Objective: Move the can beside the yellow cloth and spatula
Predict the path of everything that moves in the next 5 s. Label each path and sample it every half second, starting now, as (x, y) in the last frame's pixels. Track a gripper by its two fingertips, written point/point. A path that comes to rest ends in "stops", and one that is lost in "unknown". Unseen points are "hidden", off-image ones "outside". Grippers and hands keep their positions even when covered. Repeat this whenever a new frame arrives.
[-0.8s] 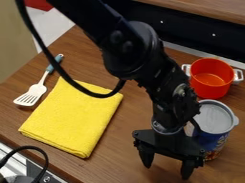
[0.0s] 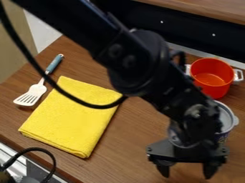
blue alphabet soup can: (208, 130) (208, 130) (208, 130) (208, 130) (201, 125) (194, 122) (180, 115) (162, 103) (158, 97) stops
black robot gripper: (166, 177)/(208, 178) (194, 174)/(226, 168) (223, 170)/(244, 157) (226, 164)/(244, 146) (213, 155)/(239, 136) (202, 150)/(231, 133) (186, 140)/(214, 124) (161, 125)/(191, 113) (156, 117)/(185, 108) (156, 115)/(186, 106) (157, 115)/(188, 106)

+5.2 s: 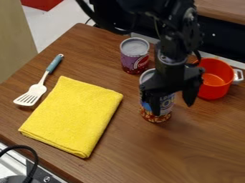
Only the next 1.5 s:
black robot gripper: (157, 115)/(189, 106) (159, 150)/(198, 155) (149, 145)/(183, 160) (167, 136)/(199, 152)

